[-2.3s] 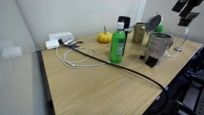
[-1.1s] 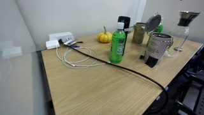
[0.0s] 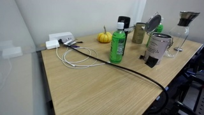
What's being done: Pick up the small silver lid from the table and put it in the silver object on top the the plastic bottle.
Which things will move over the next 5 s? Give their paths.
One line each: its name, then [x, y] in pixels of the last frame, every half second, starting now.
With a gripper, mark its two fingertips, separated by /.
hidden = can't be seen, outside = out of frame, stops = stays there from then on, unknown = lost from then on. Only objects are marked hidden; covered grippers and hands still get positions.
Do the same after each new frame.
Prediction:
gripper: outside outside outside/[187, 7] outside/[190, 15] outside/[191, 15] outside/[191, 21] [196, 29]/[188, 25] [194, 31]/[187, 27] [188, 39]/[184, 34] [185, 42]/[183, 38] [181, 44]/[180, 40]

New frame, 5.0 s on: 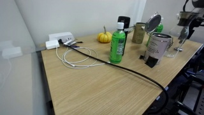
small silver lid: [178, 49] [178, 49] [178, 49] [178, 49] [178, 49] [179, 47] [180, 43] [180, 25] [180, 9] hidden hidden
gripper: [181, 44]/[180, 40] [181, 46]/[179, 42] [180, 47]/[179, 44] [181, 48]/[179, 45] [180, 48]/[179, 47] [180, 48]/[180, 48] [181, 42]/[181, 41] [182, 23]/[181, 23] [181, 5]/[181, 4] outside outside

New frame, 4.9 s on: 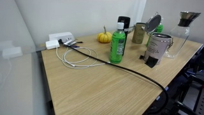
small silver lid: hidden hidden hidden hidden hidden [198, 1] [190, 10] hidden hidden hidden hidden
gripper: outside outside outside outside outside outside [193, 8]/[191, 8] [192, 13]/[191, 12] [190, 15]/[189, 15] [193, 16]/[185, 15] [198, 6]/[180, 4]

